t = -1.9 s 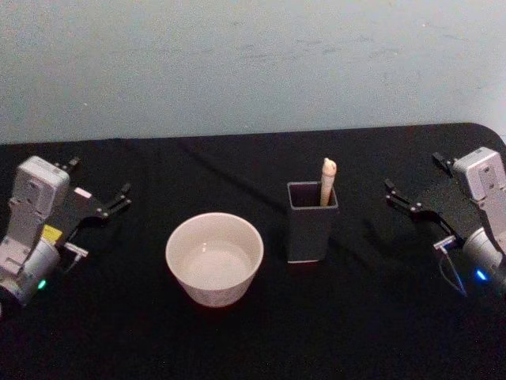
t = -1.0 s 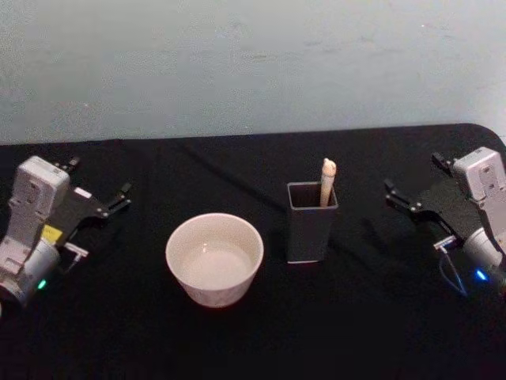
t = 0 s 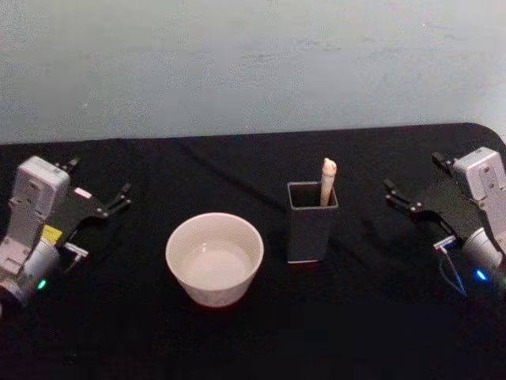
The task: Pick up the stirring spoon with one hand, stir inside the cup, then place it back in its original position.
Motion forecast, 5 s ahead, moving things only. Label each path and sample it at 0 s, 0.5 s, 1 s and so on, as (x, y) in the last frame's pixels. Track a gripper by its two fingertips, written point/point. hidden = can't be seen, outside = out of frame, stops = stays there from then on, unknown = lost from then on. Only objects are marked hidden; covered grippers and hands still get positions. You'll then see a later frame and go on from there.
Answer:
metal spoon with beige handle: (324, 203) (324, 203) (324, 203) (324, 203) (324, 203) (324, 203) (324, 203) (326, 203) (325, 201) (323, 181) (325, 146)
robot's right gripper: (391, 184)/(436, 158) (391, 184)/(436, 158) (385, 184)/(430, 158) (347, 195)/(388, 170) (318, 182)/(358, 160) (308, 178)/(347, 156) (311, 175)/(344, 157) (321, 170)/(336, 162) (323, 169)/(331, 164) (318, 151)/(327, 145) (329, 105)/(338, 98)

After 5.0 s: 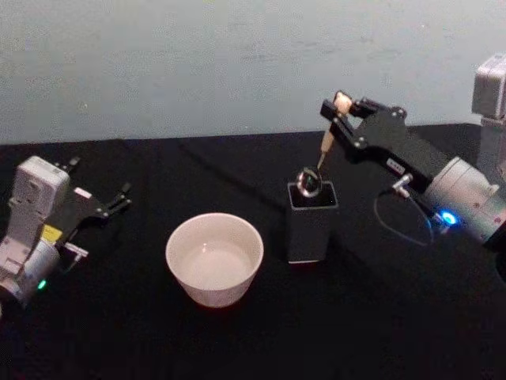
metal spoon with beige handle: (325, 146) (292, 140) (247, 178) (224, 202) (218, 212) (219, 215) (232, 224) (219, 243) (221, 234) (229, 217) (228, 238)
robot's right gripper: (329, 105)/(338, 98) (292, 100)/(301, 93) (241, 140)/(249, 131) (216, 173)/(222, 163) (209, 182)/(216, 173) (210, 187)/(216, 177) (227, 192)/(233, 182) (209, 220)/(216, 209) (205, 191)/(212, 181) (220, 188)/(227, 178) (230, 205)/(236, 194)

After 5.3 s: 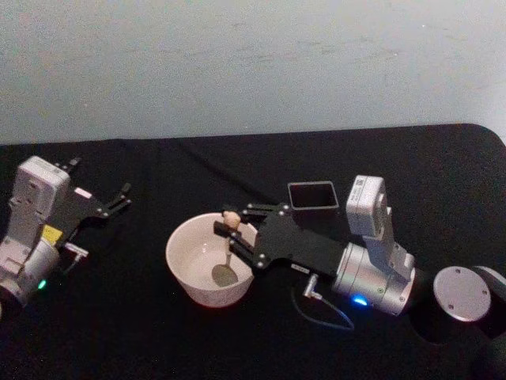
metal spoon with beige handle: (228, 250) (214, 233) (226, 217) (225, 218) (221, 222) (216, 226) (226, 227) (239, 229) (227, 224) (214, 220) (229, 198)
robot's right gripper: (219, 224)/(225, 213) (201, 205)/(208, 195) (216, 186)/(224, 176) (235, 198)/(242, 189) (218, 228)/(224, 217) (203, 204)/(210, 194) (218, 186)/(226, 177) (231, 199)/(238, 189) (210, 223)/(217, 213) (207, 190)/(214, 180) (218, 184)/(226, 175)

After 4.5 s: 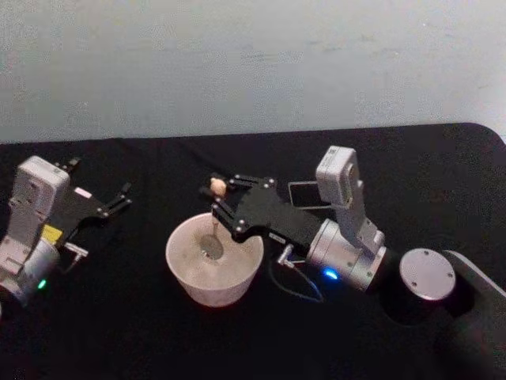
metal spoon with beige handle: (214, 220) (229, 198) (245, 176) (275, 150) (320, 145) (329, 161) (321, 183) (310, 206) (309, 209) (311, 209) (315, 207)
robot's right gripper: (207, 190)/(214, 180) (218, 184)/(226, 175) (233, 155)/(240, 145) (280, 112)/(288, 102) (332, 108)/(340, 98) (335, 128)/(342, 118) (320, 150)/(328, 142) (310, 174)/(317, 166) (308, 179)/(315, 172) (304, 181)/(317, 168) (297, 187)/(324, 161)

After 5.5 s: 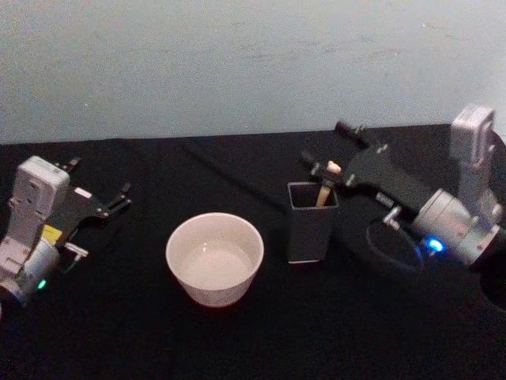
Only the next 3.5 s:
robot's right gripper: (306, 155)/(342, 124) (360, 132)/(405, 116) (347, 177)/(388, 161) stops

